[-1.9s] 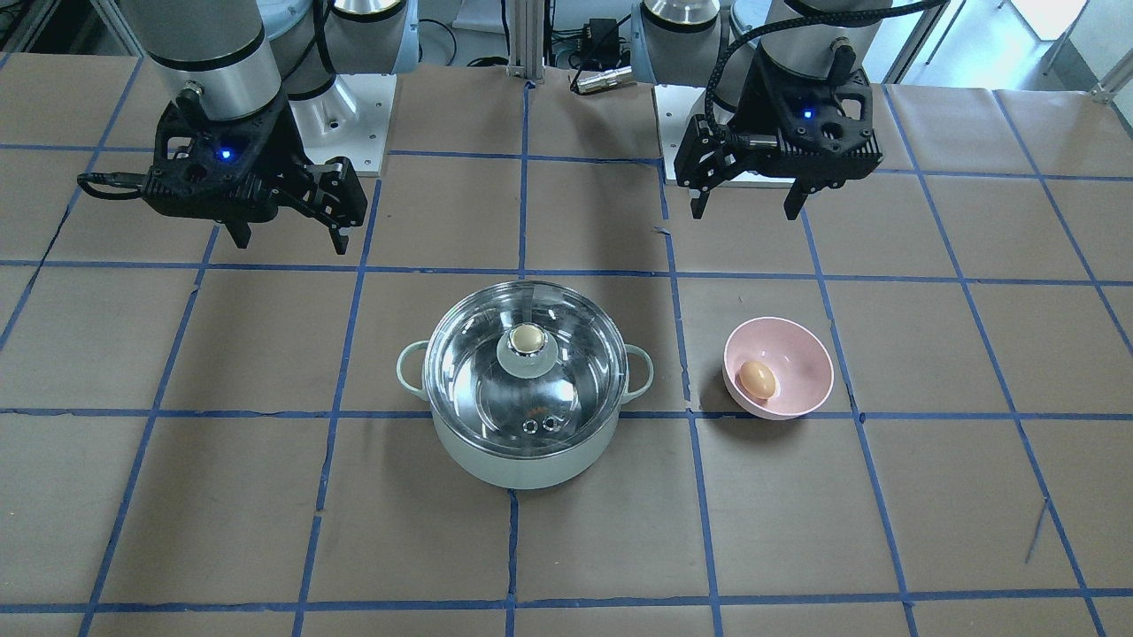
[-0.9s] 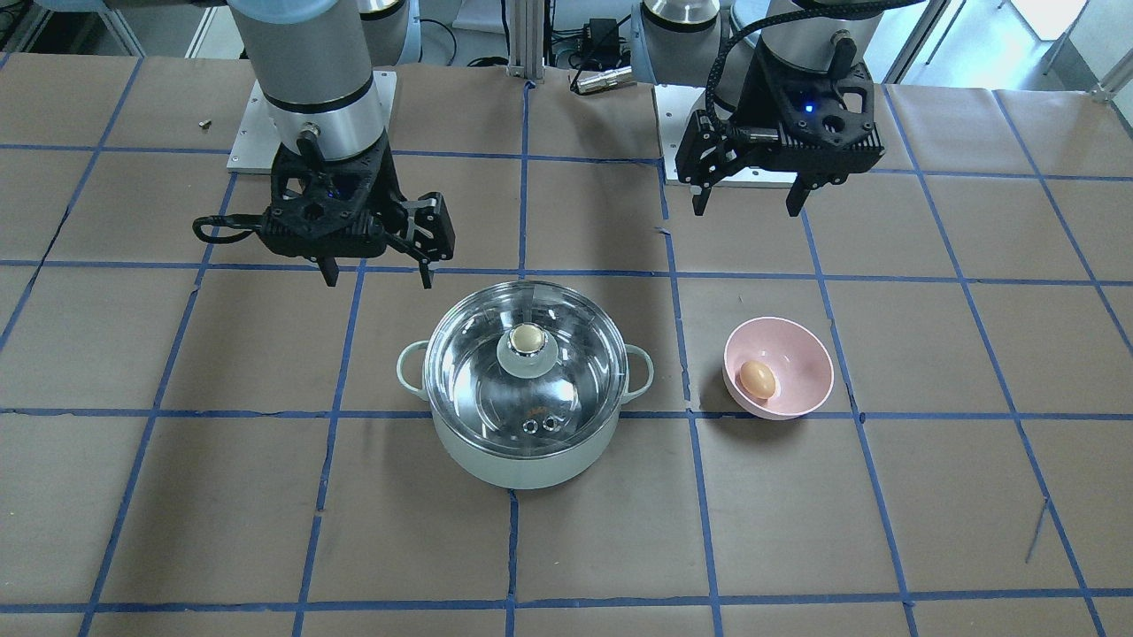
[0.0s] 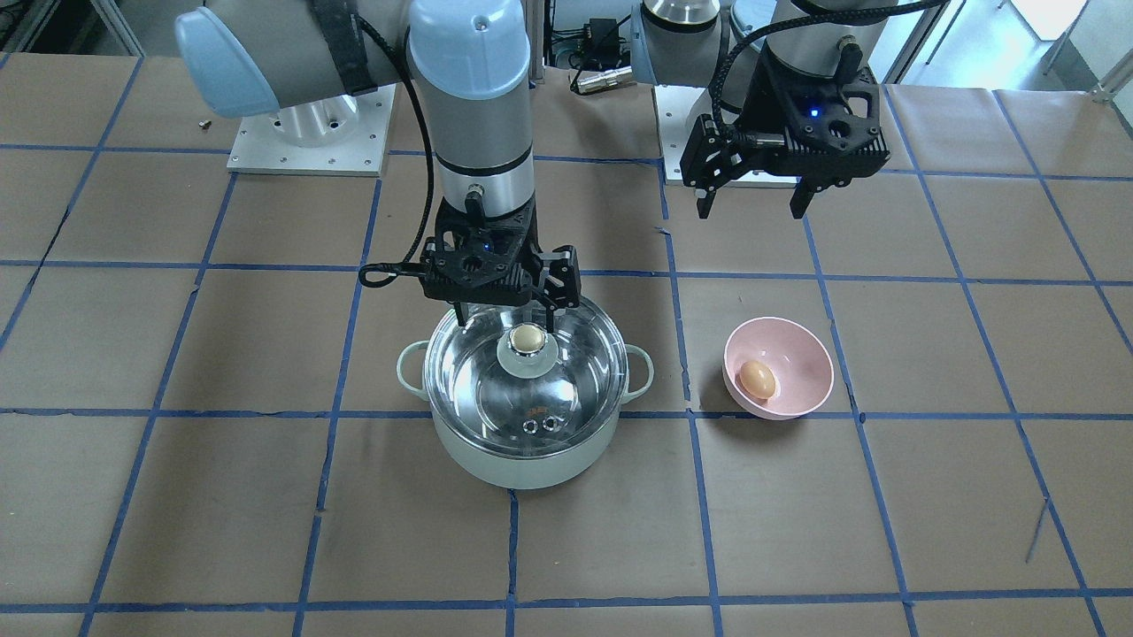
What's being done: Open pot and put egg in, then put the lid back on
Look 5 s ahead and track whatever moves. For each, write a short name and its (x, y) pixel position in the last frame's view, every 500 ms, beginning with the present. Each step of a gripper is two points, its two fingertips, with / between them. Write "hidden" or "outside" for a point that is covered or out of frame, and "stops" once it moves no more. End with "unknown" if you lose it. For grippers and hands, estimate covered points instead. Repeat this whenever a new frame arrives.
glass pot lid: (526, 366) (526, 366) (525, 366) (523, 367) (521, 368) (439, 343) (357, 317) (287, 295) stops
robot's left gripper: (791, 213)/(706, 213) (801, 222)/(717, 224) (810, 272)/(737, 276) (817, 339)/(751, 337) (817, 367)/(756, 365) (803, 365)/(743, 362) (801, 364)/(741, 361) (799, 362)/(740, 359) (803, 369)/(744, 367) stops
robot's right gripper: (545, 329)/(465, 323) (569, 343)/(492, 337) (567, 345)/(492, 339) (558, 347)/(497, 342) (542, 349)/(502, 347) (427, 304)/(379, 301) (304, 263)/(254, 260) (309, 272)/(261, 270) stops

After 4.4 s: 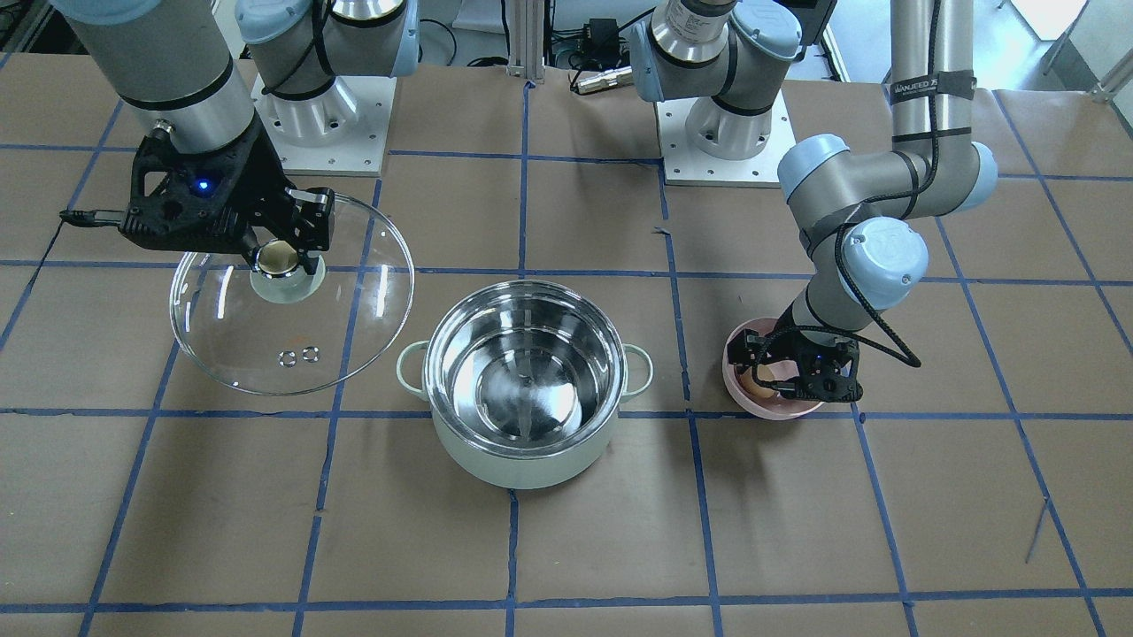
brown egg: (759, 379) (763, 378) (766, 377) (768, 377) (769, 377) (770, 377) (769, 365) (723, 359) (617, 369) (524, 379) (513, 382)
robot's left gripper: (802, 370)/(742, 368) (799, 374)/(740, 372) (797, 375)/(739, 373) (786, 376)/(746, 375) (780, 377)/(751, 375) (781, 377)/(751, 376) (784, 369)/(752, 367) (756, 352)/(720, 352) (630, 356)/(593, 358) (536, 378)/(501, 379) (533, 377)/(499, 376)

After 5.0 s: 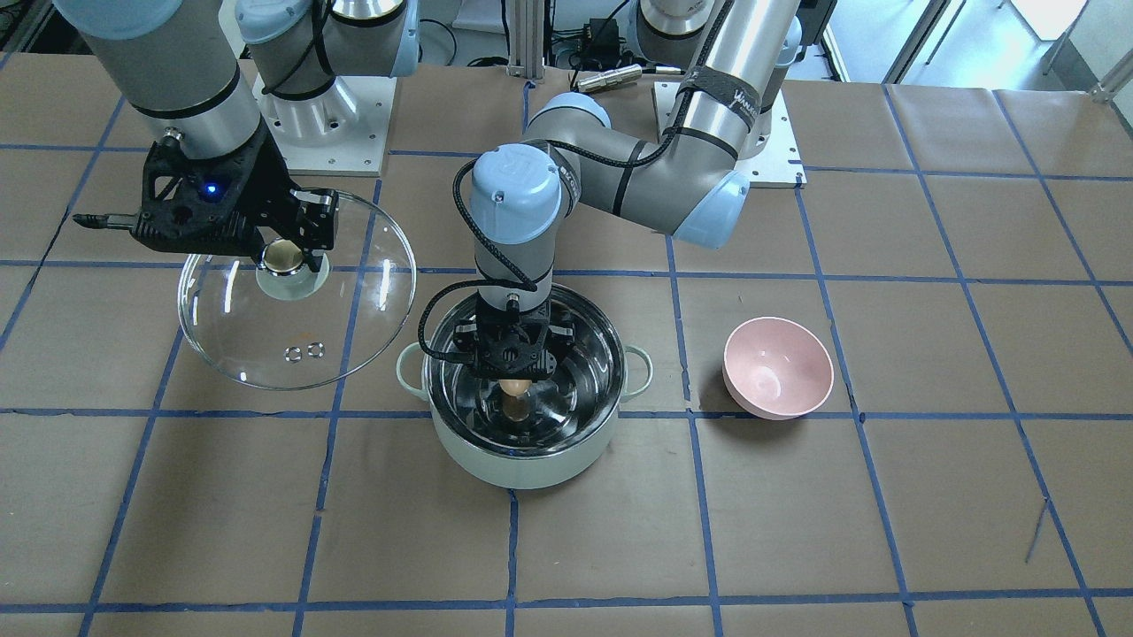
glass pot lid: (297, 290) (305, 291) (313, 292) (321, 291) (330, 289) (374, 298) (450, 317) (482, 332) (514, 346) (532, 354) (531, 354)
brown egg: (513, 382) (516, 386) (518, 390) (512, 387) (501, 380) (485, 377) (468, 377) stops
robot's left gripper: (533, 377)/(499, 376) (536, 377)/(502, 376) (538, 376)/(503, 376) (546, 375)/(495, 374) (574, 344)/(503, 344) (657, 265)/(578, 264) (744, 217)/(662, 217) (753, 208)/(671, 208) (754, 207)/(671, 207) (756, 208)/(673, 206) (764, 210)/(680, 204)
robot's right gripper: (317, 268)/(271, 266) (330, 270)/(284, 268) (334, 270)/(288, 269) (335, 271)/(289, 270) (336, 269)/(291, 268) (389, 270)/(345, 269) (474, 298)/(431, 295) (516, 324)/(474, 320) (554, 339)/(514, 334) stops

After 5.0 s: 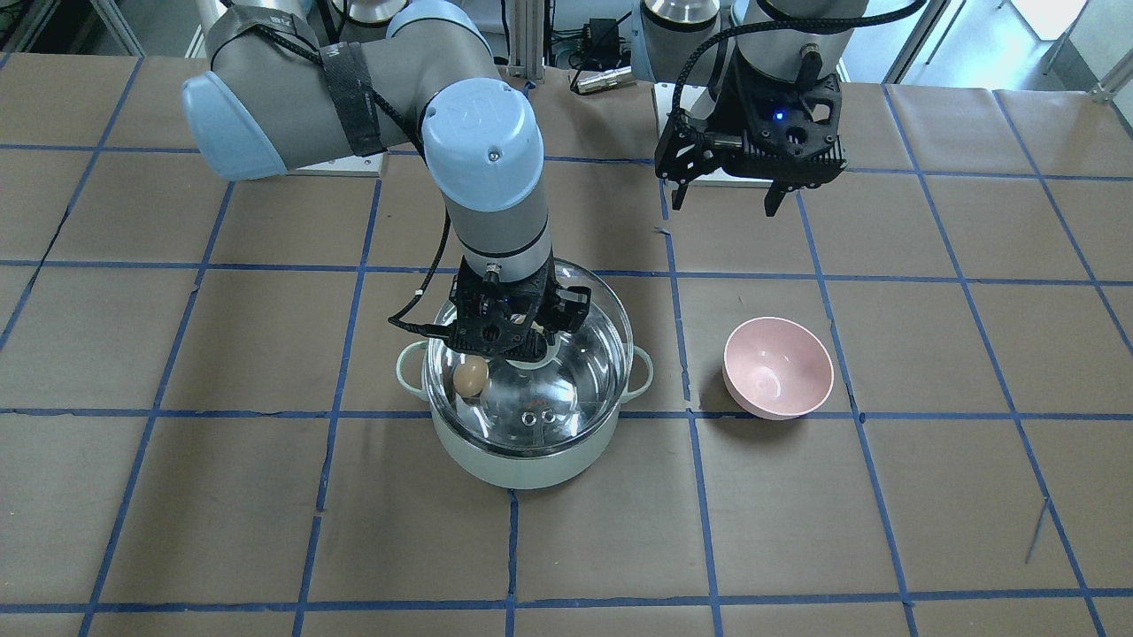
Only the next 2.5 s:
robot's right gripper: (551, 339)/(511, 334) (549, 340)/(509, 336) (549, 342)/(509, 337) (550, 347)/(507, 342) (552, 352)/(497, 346) (418, 334)/(353, 326)

